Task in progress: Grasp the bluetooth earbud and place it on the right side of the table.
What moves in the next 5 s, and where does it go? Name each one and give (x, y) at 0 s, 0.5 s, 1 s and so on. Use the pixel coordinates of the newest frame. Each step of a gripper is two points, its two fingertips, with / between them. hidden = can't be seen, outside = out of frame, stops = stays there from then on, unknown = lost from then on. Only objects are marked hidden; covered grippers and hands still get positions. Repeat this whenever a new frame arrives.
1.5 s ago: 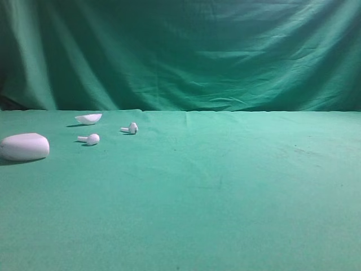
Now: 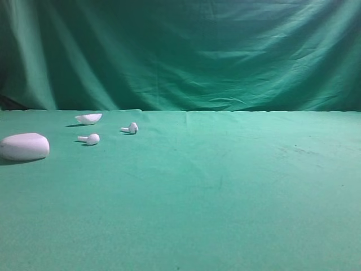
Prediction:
white bluetooth earbud: (130, 128) (130, 128) (130, 128) (130, 128) (130, 128) (130, 128) (133, 103) hidden (347, 47) hidden hidden
black robot gripper: outside outside (299, 17)/(311, 20) (161, 81)/(177, 80) (113, 118)/(144, 115) (123, 133)/(140, 131) (127, 108)/(140, 107) outside (345, 64)/(359, 64) (355, 130)/(360, 130) (352, 131)/(358, 131)

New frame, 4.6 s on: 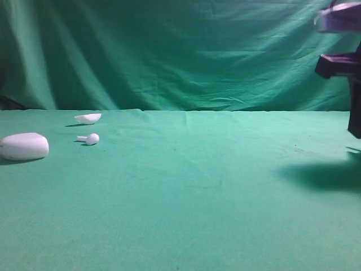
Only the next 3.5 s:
black robot gripper: (356, 138)/(360, 138) (351, 122)/(357, 121) (340, 43)/(347, 44) outside outside outside outside outside

